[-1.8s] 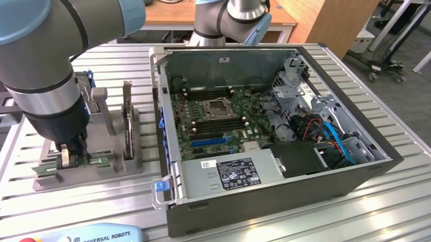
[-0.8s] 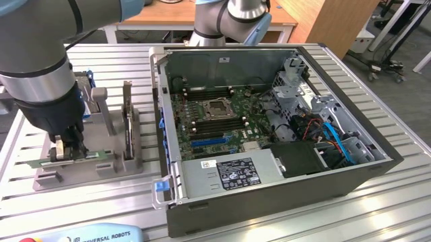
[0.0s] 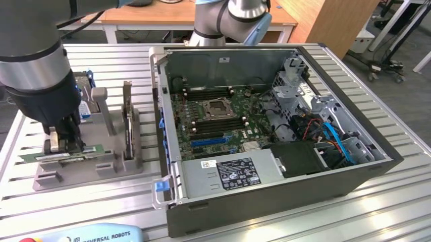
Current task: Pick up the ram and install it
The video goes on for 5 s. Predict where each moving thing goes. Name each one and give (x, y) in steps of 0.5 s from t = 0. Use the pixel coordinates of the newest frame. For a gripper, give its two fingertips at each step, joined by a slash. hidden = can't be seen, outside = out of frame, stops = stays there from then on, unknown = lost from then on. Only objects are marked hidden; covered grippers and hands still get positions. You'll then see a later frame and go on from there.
green RAM stick: (62, 154) (59, 149) (56, 144) (53, 140) (49, 135) (46, 130) (43, 125) (40, 121) (37, 116) (34, 112) (31, 108)
black robot gripper: (74, 153)/(74, 149) (72, 148)/(72, 144) (69, 143)/(70, 139) (67, 139)/(68, 135) (64, 134)/(65, 130) (62, 129)/(63, 125) (59, 124)/(60, 120) (57, 119)/(58, 115) (54, 114)/(55, 110) (51, 110)/(52, 106) (49, 106)/(50, 102)

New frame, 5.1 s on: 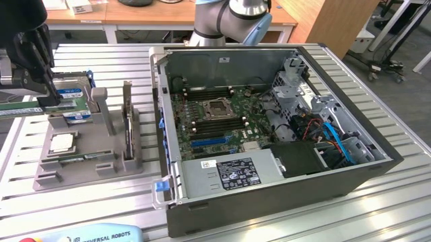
green RAM stick: (31, 108) (32, 108) (34, 108) (43, 107) (53, 107) (62, 106) (72, 105) (83, 105) (93, 104) (103, 103) (114, 102)
black robot gripper: (48, 106)/(50, 101) (49, 106)/(51, 101) (51, 106)/(53, 101) (60, 105)/(61, 101) (69, 104)/(69, 100) (79, 103)/(79, 99) (89, 103)/(90, 99) (99, 102)/(100, 98) (110, 102)/(110, 97) (120, 101)/(120, 97) (131, 100)/(131, 96)

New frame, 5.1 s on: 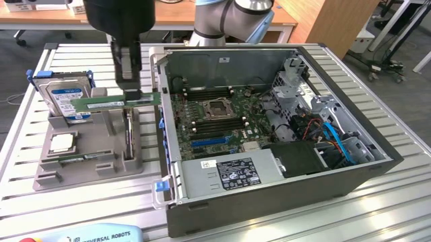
green RAM stick: (116, 102) (128, 101) (139, 101) (150, 100) (160, 99) (170, 98) (179, 97) (187, 97) (194, 97) (202, 96) (209, 96)
black robot gripper: (133, 100)/(133, 96) (144, 99)/(144, 95) (156, 98)/(156, 94) (167, 97)/(167, 93) (177, 97)/(177, 92) (187, 96)/(187, 92) (196, 95)/(196, 91) (203, 95)/(203, 91) (211, 95)/(210, 91) (218, 95)/(217, 91) (226, 95)/(225, 90)

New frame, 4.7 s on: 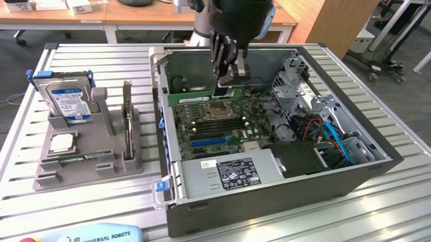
green RAM stick: (205, 96) (212, 96) (220, 96) (228, 96) (233, 96) (235, 96) (234, 93) (231, 89) (228, 83) (227, 79) (227, 78)
black robot gripper: (221, 95)/(220, 91) (229, 94)/(228, 90) (236, 94)/(235, 90) (244, 94)/(243, 90) (249, 94)/(248, 90) (251, 94)/(250, 90) (249, 91)/(249, 87) (246, 86)/(246, 83) (243, 80)/(242, 77) (241, 77)/(241, 73) (242, 76)/(242, 72)

